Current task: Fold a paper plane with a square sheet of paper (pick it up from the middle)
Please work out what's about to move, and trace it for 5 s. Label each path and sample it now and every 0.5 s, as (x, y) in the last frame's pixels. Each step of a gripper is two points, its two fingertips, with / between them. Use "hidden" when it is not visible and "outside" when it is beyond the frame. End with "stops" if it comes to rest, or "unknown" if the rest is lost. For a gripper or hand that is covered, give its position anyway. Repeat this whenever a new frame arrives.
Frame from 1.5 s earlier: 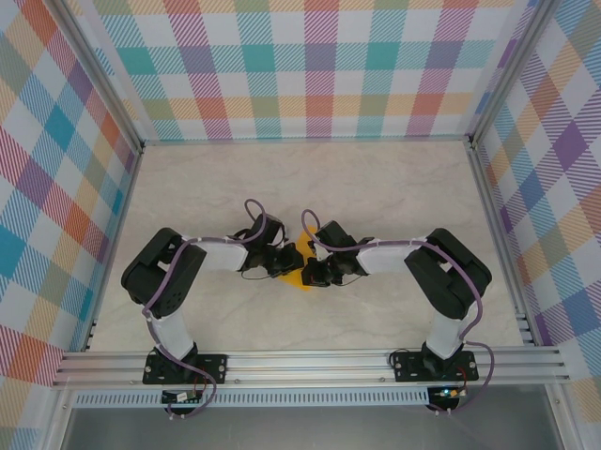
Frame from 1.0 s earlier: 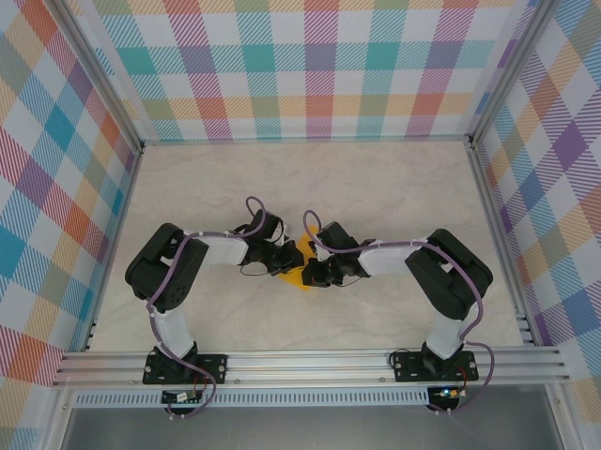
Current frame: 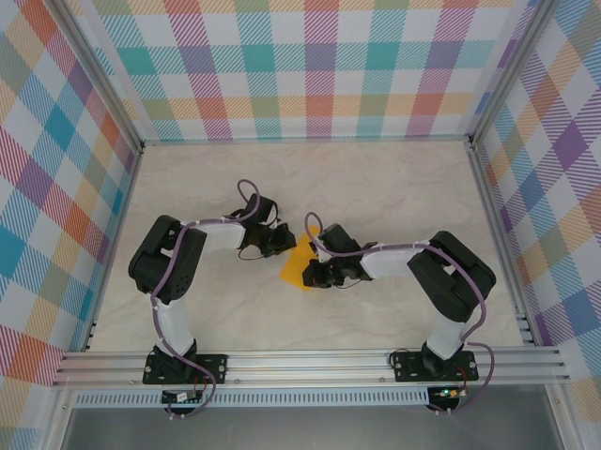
orange paper sheet: (309, 257) (311, 260) (314, 263) (316, 264) (316, 260) (316, 262) (316, 265) (310, 250) (267, 222) (267, 232) (276, 238)
robot's left gripper: (292, 245)/(293, 245) (269, 226)/(275, 224) (268, 256)/(281, 249) (282, 263)/(294, 255) (292, 269)/(303, 262) (302, 270)/(309, 265) (309, 263)/(311, 261) (304, 251)/(304, 251) (272, 215)/(272, 215) (282, 239)/(282, 239) (297, 249)/(304, 252)
robot's right gripper: (306, 286)/(307, 286) (318, 293)/(324, 294) (324, 263)/(338, 265) (323, 269)/(330, 270) (327, 267)/(328, 267) (328, 268)/(329, 269) (327, 269)/(331, 270) (338, 246)/(365, 250) (359, 237)/(391, 246) (373, 240)/(405, 253) (381, 241)/(413, 256)

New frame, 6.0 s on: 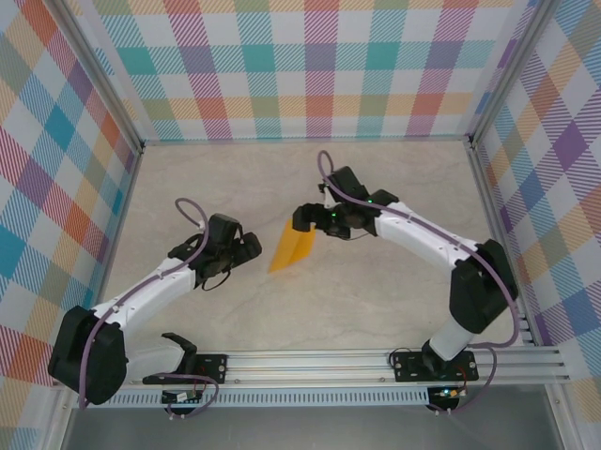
orange paper sheet: (294, 243) (295, 249) (297, 256) (304, 264) (304, 260) stops
robot's left gripper: (226, 258)/(254, 245) (212, 274)/(237, 255) (215, 272)/(240, 253) (226, 266)/(250, 249) (282, 254)/(295, 248) (293, 256)/(303, 251) (293, 257)/(303, 252) (294, 260)/(302, 255) (289, 253)/(298, 249) (290, 247)/(299, 243) (291, 249)/(299, 245)
robot's right gripper: (297, 226)/(324, 230) (261, 241)/(287, 243) (267, 257)/(291, 255) (285, 275)/(308, 268) (309, 269)/(334, 274) (312, 281)/(325, 289) (316, 282)/(318, 283) (309, 273)/(310, 274) (305, 272)/(306, 273) (304, 268)/(305, 269) (302, 266)/(303, 267)

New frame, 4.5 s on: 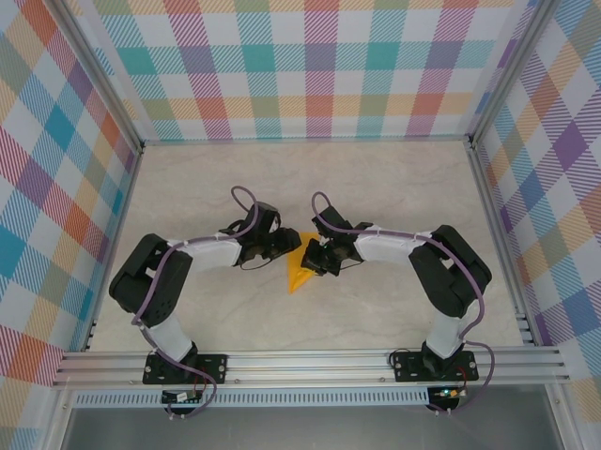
robot's left gripper: (290, 247)/(299, 243) (291, 249)/(299, 245) (291, 249)/(299, 245) (291, 249)/(298, 245) (292, 246)/(296, 243) (292, 245)/(296, 244) (292, 245)/(296, 244) (292, 246)/(296, 244) (292, 246)/(296, 244) (293, 247)/(296, 245) (279, 243)/(283, 240)

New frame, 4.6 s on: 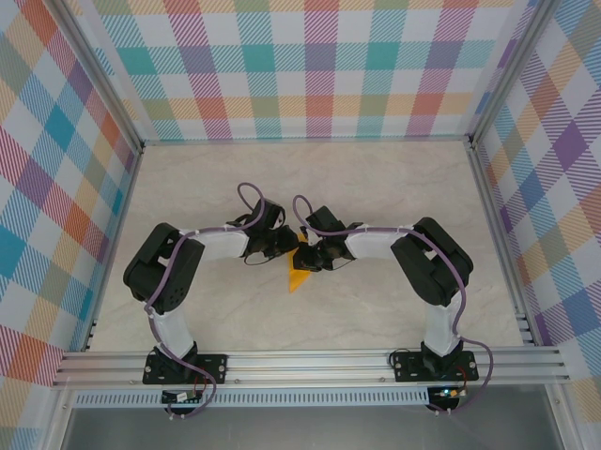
robot's left gripper: (293, 246)/(296, 244) (277, 251)/(280, 249) (285, 275)/(288, 273) (291, 281)/(294, 279) (292, 279)/(295, 277) (287, 277)/(290, 276) (281, 273)/(284, 271) (283, 274)/(286, 273) (287, 270)/(290, 269) stops

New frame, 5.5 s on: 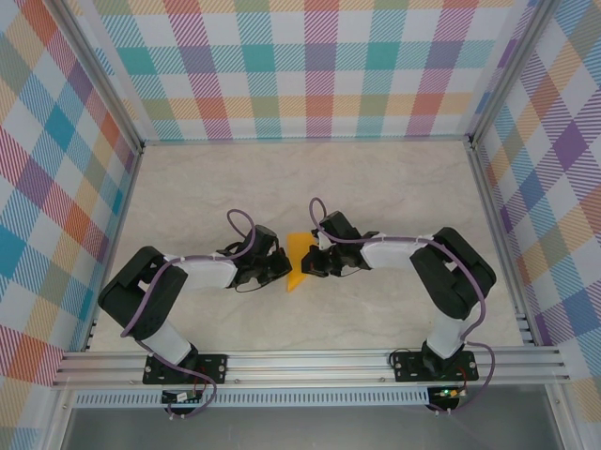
robot's right gripper: (302, 271)/(302, 271) (304, 272)/(304, 272) (308, 267)/(308, 267) (313, 264)/(313, 264) (317, 259)/(317, 259) (320, 249)/(320, 249) (293, 280)/(293, 280) (290, 286)/(290, 286) stops

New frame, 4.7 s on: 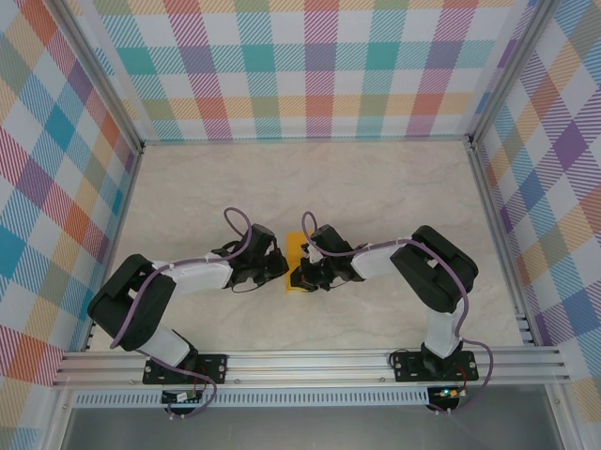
robot's left gripper: (284, 268)/(285, 267) (283, 264)/(283, 264) (287, 271)/(287, 271) (287, 270)/(287, 270) (287, 269)/(287, 269) (287, 268)/(287, 268) (287, 268)/(287, 268) (287, 268)/(287, 268) (286, 268)/(286, 268) (292, 263)/(294, 262) (294, 277)/(295, 276)
robot's right gripper: (290, 286)/(290, 286) (290, 286)/(290, 286) (290, 286)/(290, 286) (290, 286)/(290, 286) (287, 288)/(287, 288) (287, 286)/(287, 286) (292, 281)/(292, 281) (299, 275)/(299, 275) (305, 271)/(305, 271) stops

